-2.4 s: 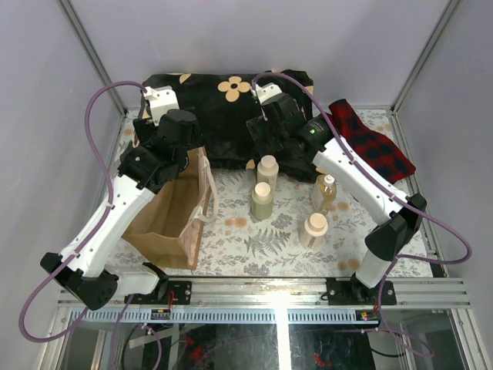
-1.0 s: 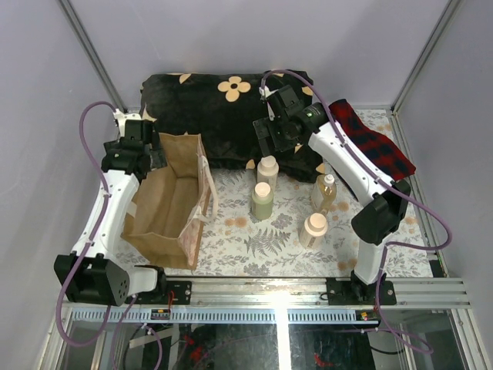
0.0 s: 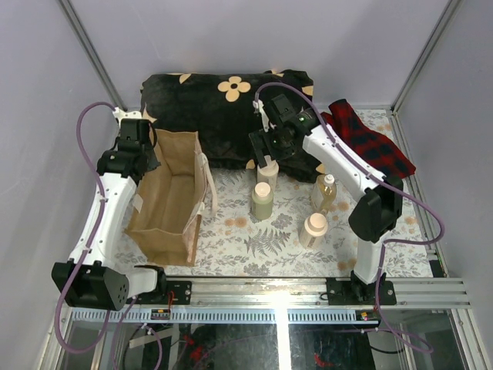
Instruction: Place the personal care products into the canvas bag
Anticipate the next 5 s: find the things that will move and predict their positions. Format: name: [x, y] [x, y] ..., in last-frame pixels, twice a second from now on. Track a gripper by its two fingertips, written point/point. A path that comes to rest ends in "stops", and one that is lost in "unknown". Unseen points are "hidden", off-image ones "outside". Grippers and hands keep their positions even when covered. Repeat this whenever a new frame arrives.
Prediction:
tan canvas bag: [171, 199] [171, 199] [171, 199] [170, 199] [169, 199] [169, 199] [169, 198] [173, 197] [175, 198] [178, 198] [182, 197]
white bottle: [267, 173] [267, 173] [267, 171] [263, 160] [248, 136] [222, 131] [193, 142] [184, 165] [176, 167] [181, 172] [189, 181]
robot's left gripper: [145, 163]/[147, 163] [145, 164]/[147, 163] [145, 164]/[146, 163] [146, 164]/[147, 163] [147, 165]/[148, 164] [149, 164]/[150, 163] [151, 163]/[153, 163] [153, 162]/[155, 161] [153, 163]/[154, 163] stops
robot's right gripper: [260, 166]/[284, 157] [257, 178]/[278, 169] [258, 175]/[275, 167] [258, 162]/[276, 153] [242, 130]/[261, 122] [221, 131]/[235, 124] [196, 139]/[205, 129] [181, 168]/[188, 158] [172, 165]/[181, 151] [177, 189]/[185, 173] [182, 186]/[191, 169]

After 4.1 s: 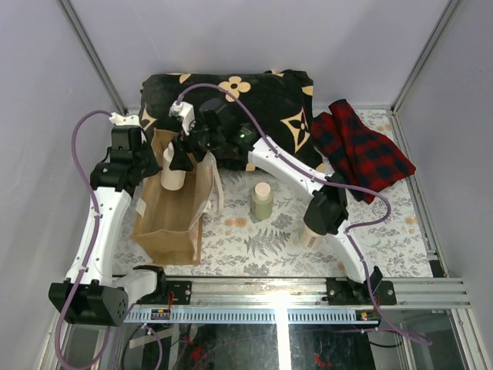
white bottle: [174, 166] [182, 174] [190, 182] stops
green bottle: [262, 201] [262, 201] [262, 201] [262, 201] [262, 201] [262, 201] [262, 201] [262, 201] [262, 201] [262, 200] [260, 184]
robot's right gripper: [170, 168]/[179, 153] [179, 191]/[187, 174] [182, 186]/[192, 168] [182, 189]/[194, 167] [184, 178]/[198, 155] [217, 159]/[237, 136] [248, 175]/[271, 160] [249, 191]/[270, 177] [252, 205]/[272, 192] [255, 206]/[270, 194] [254, 188]/[270, 176]

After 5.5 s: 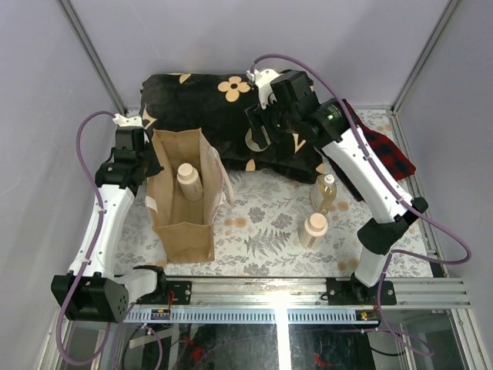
green bottle: [259, 136] [240, 149] [219, 157] [200, 180] [198, 189] [195, 198] [194, 198] [191, 200] stops
robot's right gripper: [254, 138]/[274, 125] [237, 150]/[253, 138] [221, 156]/[234, 142] [198, 187]/[206, 171] [195, 194]/[204, 178] [192, 203]/[201, 186] [193, 202]/[201, 185] [188, 199]/[198, 178] [200, 184]/[215, 159] [248, 155]/[276, 138] [303, 151]/[334, 149]

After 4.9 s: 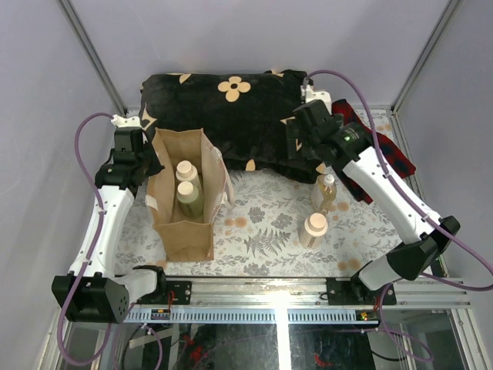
clear bottle of amber liquid: [324, 194] [324, 194] [323, 194] [321, 193] [317, 189] [305, 160] [262, 138] [230, 137] [211, 165] [202, 186] [193, 201]
robot's right gripper: [296, 149]/[328, 146] [309, 169]/[339, 168] [308, 182]/[335, 181] [314, 188]/[331, 186] [312, 185]/[328, 183] [303, 144]/[321, 142] [252, 132]/[267, 124] [225, 130]/[238, 120] [203, 157]/[212, 145] [189, 192]/[196, 180] [184, 200]/[191, 189]

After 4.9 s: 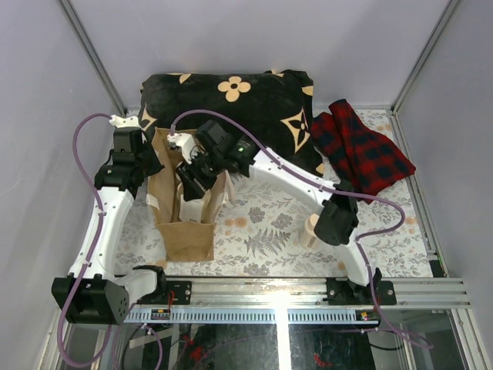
clear bottle of amber liquid: [194, 200] [190, 207] [185, 211] stops
robot's right gripper: [185, 199]/[192, 188] [182, 207]/[189, 195] [182, 208]/[191, 192] [176, 200]/[188, 178] [229, 156]/[253, 136] [283, 180]/[312, 170] [293, 204]/[320, 196] [295, 219]/[322, 213] [297, 227]/[324, 221] [300, 230]/[326, 223] [302, 229]/[323, 223]

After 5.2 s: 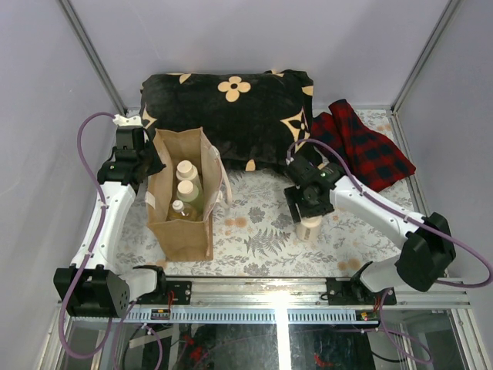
beige wide-cap bottle: [310, 224] [292, 170] [272, 135] [252, 130] [227, 134] [202, 160] [199, 177] [195, 181] [190, 193] [190, 193] [200, 193]
robot's right gripper: [298, 221]/[319, 215] [280, 167]/[303, 160] [262, 133]/[284, 124] [247, 132]/[267, 120] [228, 136]/[245, 119] [201, 161]/[214, 143] [198, 181]/[209, 163] [195, 184]/[205, 165] [189, 195]/[196, 176] [188, 198]/[195, 178] [201, 197]/[209, 176]

